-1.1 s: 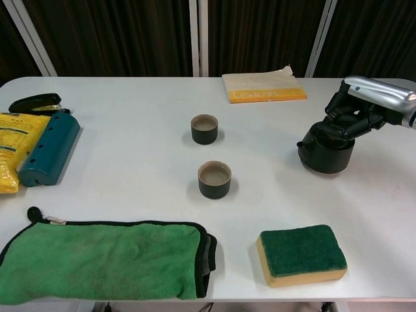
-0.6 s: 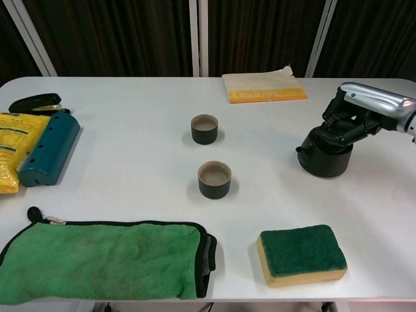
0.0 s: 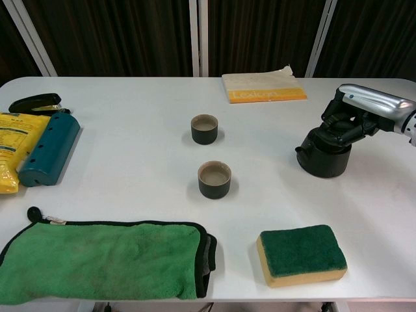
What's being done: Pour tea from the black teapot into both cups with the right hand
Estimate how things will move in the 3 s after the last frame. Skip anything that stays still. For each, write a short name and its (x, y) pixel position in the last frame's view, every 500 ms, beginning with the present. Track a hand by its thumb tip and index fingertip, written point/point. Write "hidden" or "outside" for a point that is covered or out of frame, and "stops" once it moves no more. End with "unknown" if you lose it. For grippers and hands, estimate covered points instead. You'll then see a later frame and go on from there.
right robot hand: (315, 132)/(324, 125) (317, 145)/(323, 126) (309, 147)/(324, 126) (309, 142)/(324, 129) (306, 146)/(325, 130) (305, 148)/(328, 129) (318, 135)/(314, 77)

